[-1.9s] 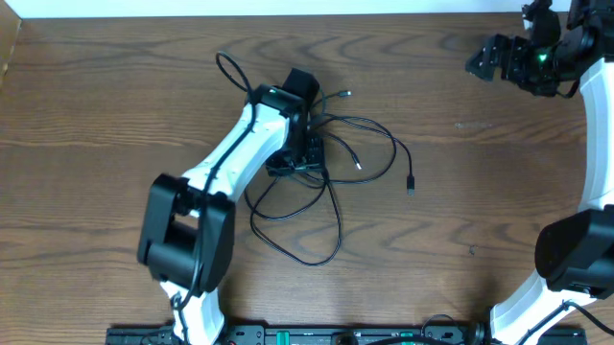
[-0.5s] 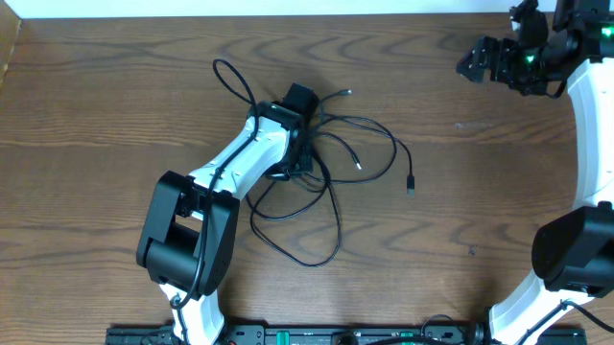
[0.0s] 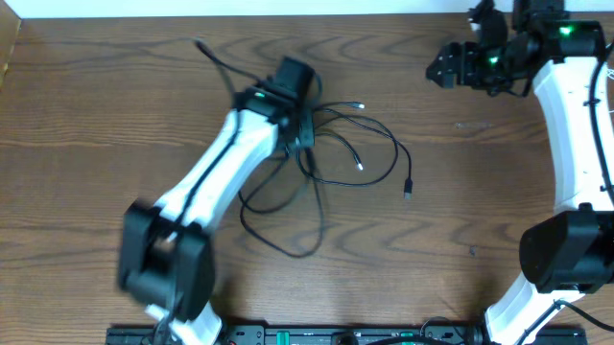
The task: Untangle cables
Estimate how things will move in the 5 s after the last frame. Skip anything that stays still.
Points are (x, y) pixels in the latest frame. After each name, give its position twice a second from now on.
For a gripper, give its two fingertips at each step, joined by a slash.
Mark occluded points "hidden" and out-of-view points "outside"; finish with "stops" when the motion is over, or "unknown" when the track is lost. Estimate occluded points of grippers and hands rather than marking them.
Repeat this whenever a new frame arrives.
black USB cable: (303, 174) (286, 136) (283, 130) (285, 132) (286, 132) (310, 124) (351, 109) (389, 107) (393, 111) (350, 125) (339, 130)
second black USB cable: (336, 153) (317, 117) (311, 111) (312, 114) (313, 115) (313, 118) (315, 121) (320, 117) (307, 110) (226, 113) (258, 111)
robot's left gripper: (293, 134)/(295, 133) (302, 80)/(304, 79) (301, 63)/(303, 63) (307, 65)/(309, 64) (308, 65)/(309, 64) (307, 70)/(308, 69) (281, 92)/(283, 91) (277, 95)/(278, 95) (230, 94)/(232, 93) (158, 79)/(160, 78) (243, 62)/(244, 62)
robot's right gripper: (425, 74)/(459, 77) (365, 78)/(391, 75) (339, 81)/(358, 73) (307, 95)/(325, 90) (312, 119)/(323, 110) (332, 103)/(332, 103) (504, 33)/(504, 33) (572, 51)/(572, 51) outside (597, 130)/(603, 136) (470, 88)/(499, 89)

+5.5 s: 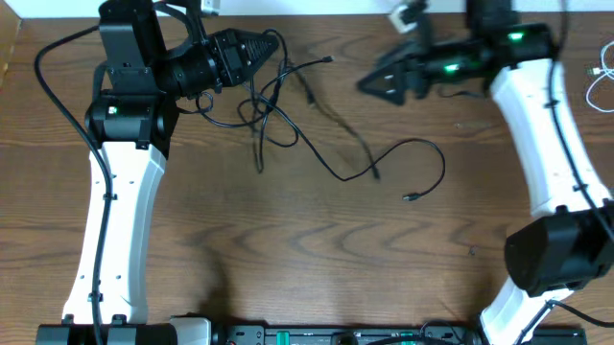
black USB cable: (328, 136) (328, 134) (326, 132) (326, 132) (328, 132) (353, 109) (360, 100) (366, 103) (447, 128) (484, 146) (437, 144)
second black USB cable: (290, 109) (277, 106) (278, 107) (280, 106) (280, 104) (317, 81) (338, 84) (350, 91) (406, 108) (422, 110) (390, 94)
robot's left gripper: (274, 42)/(275, 41) (277, 29)/(278, 28) (278, 29)/(278, 28) (277, 28)/(278, 27) (277, 29)/(278, 28) (277, 32)/(278, 31) (281, 34)/(282, 34) (280, 47)/(281, 46) (207, 67)/(208, 66) (228, 78)/(230, 77) (247, 79)/(249, 78)
robot's right gripper: (354, 87)/(369, 67) (301, 105)/(311, 83) (288, 116)/(294, 95) (298, 114)/(302, 94) (267, 118)/(269, 112) (361, 86)/(361, 86) (418, 88)/(418, 88) (439, 96)/(439, 96) (529, 144)/(529, 144) (481, 134)/(481, 134) (404, 55)/(404, 55)

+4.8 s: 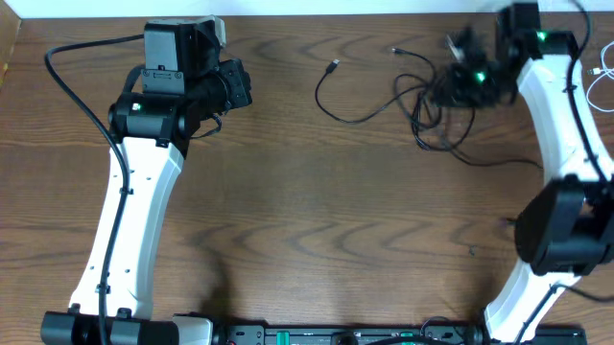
black USB cable: (468, 149) (390, 136) (416, 156) (416, 156) (416, 156) (397, 149) (342, 123) (292, 119) (272, 119) (307, 155) (307, 155)
second black USB cable: (407, 103) (365, 80) (376, 103) (382, 103) (387, 103) (379, 102) (363, 106) (354, 120) (357, 134) (361, 142) (361, 142)
robot's left gripper: (245, 79)/(247, 78) (252, 76)/(263, 73) (326, 91)/(339, 90) (377, 95)/(393, 97) (394, 111)/(411, 110) (389, 99)/(391, 99) (329, 66)/(331, 66) (229, 35)/(230, 35) (196, 55)/(197, 55) (229, 98)/(251, 93) (287, 115)/(311, 121)
robot's right gripper: (428, 93)/(428, 93) (410, 44)/(410, 44) (412, 48)/(412, 48) (414, 50)/(414, 50) (414, 52)/(414, 52) (428, 60)/(428, 60) (442, 83)/(442, 83) (440, 122)/(440, 122) (439, 131)/(439, 131) (413, 128)/(437, 131) (414, 119)/(440, 122)

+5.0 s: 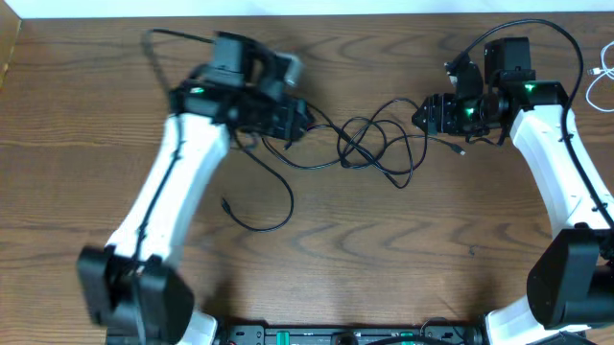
black USB cable: (307, 155) (307, 155) (307, 155) (307, 155) (305, 154) (301, 149) (292, 148) (284, 142) (285, 141) (286, 140) (276, 105)
second black USB cable: (361, 142) (361, 142) (361, 142) (361, 143) (357, 141) (352, 130) (343, 119) (337, 106) (341, 118) (345, 130) (350, 106)
robot's left gripper: (287, 115)/(311, 121) (349, 147)/(365, 160) (356, 153)/(368, 167) (355, 161)/(365, 172) (359, 168)/(360, 169) (370, 137)/(371, 138) (356, 113)/(358, 114) (345, 81)/(346, 81) (347, 78)/(349, 77) (350, 78)/(351, 77) (276, 37)/(277, 36)
robot's right gripper: (414, 119)/(440, 122) (414, 121)/(442, 124) (426, 116)/(457, 121) (445, 113)/(477, 121) (444, 113)/(476, 122) (426, 104)/(451, 106) (394, 103)/(421, 96) (377, 97)/(409, 100) (356, 86)/(383, 94) (355, 82)/(369, 87) (411, 102)/(411, 102)

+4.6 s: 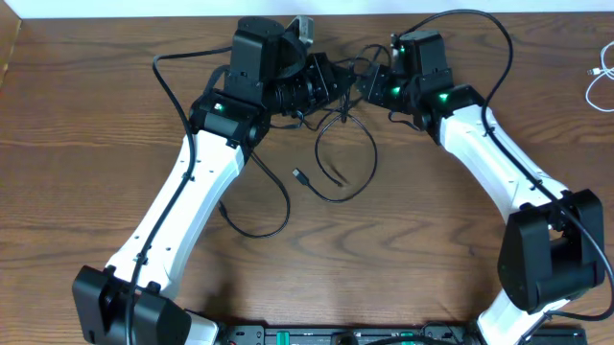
black USB cable: (286, 140) (273, 96) (336, 158) (325, 153) (318, 145) (315, 139) (315, 139) (315, 139) (317, 137) (319, 133) (316, 131)
second black USB cable: (345, 132) (351, 100) (403, 132) (399, 135) (405, 145) (413, 153) (413, 153) (413, 153) (403, 151) (389, 147) (386, 146)
robot's left gripper: (352, 76)/(353, 75) (249, 29)/(250, 28) (196, 21)/(196, 20) (251, 56)/(252, 56) (294, 92)/(316, 83) (306, 104)/(330, 99) (306, 111)/(327, 108) (318, 114)/(325, 114) (323, 87)/(324, 88) (321, 79)/(323, 79) (314, 77)/(316, 77)
robot's right gripper: (364, 83)/(371, 85) (417, 107)/(417, 107) (475, 129)/(475, 129) (438, 128)/(438, 128) (439, 109)/(461, 113) (437, 112)/(465, 118) (437, 113)/(466, 119) (436, 114)/(465, 120) (401, 103)/(430, 102) (364, 116)/(390, 105) (339, 142)/(362, 131)

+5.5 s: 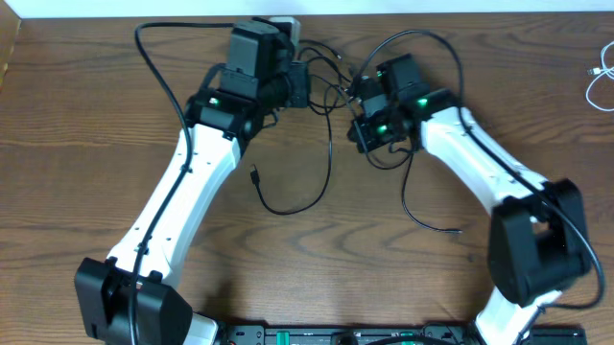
black USB cable: (313, 128) (292, 131) (278, 131) (296, 117) (337, 99) (348, 106) (345, 115) (346, 118) (349, 127) (352, 135) (355, 140)
second black USB cable: (384, 144) (414, 127) (433, 123) (437, 145) (439, 166) (439, 168) stops
robot's left gripper: (302, 73)/(303, 73) (254, 80)/(256, 80) (238, 82)/(240, 82) (266, 62)/(268, 61) (317, 26)/(318, 26) (323, 44)/(324, 44) (326, 46)/(326, 45) (325, 48)/(326, 48) (293, 91)/(314, 78) (307, 82)/(329, 78) (340, 91)/(354, 99)
robot's right gripper: (351, 134)/(351, 134) (465, 65)/(465, 65) (598, 89)/(598, 89) (500, 88)/(526, 98) (428, 74)/(461, 68) (355, 91)/(376, 72) (331, 104)/(342, 90) (333, 93)/(333, 93) (353, 76)/(353, 76) (358, 79)/(358, 79) (364, 73)/(364, 73)

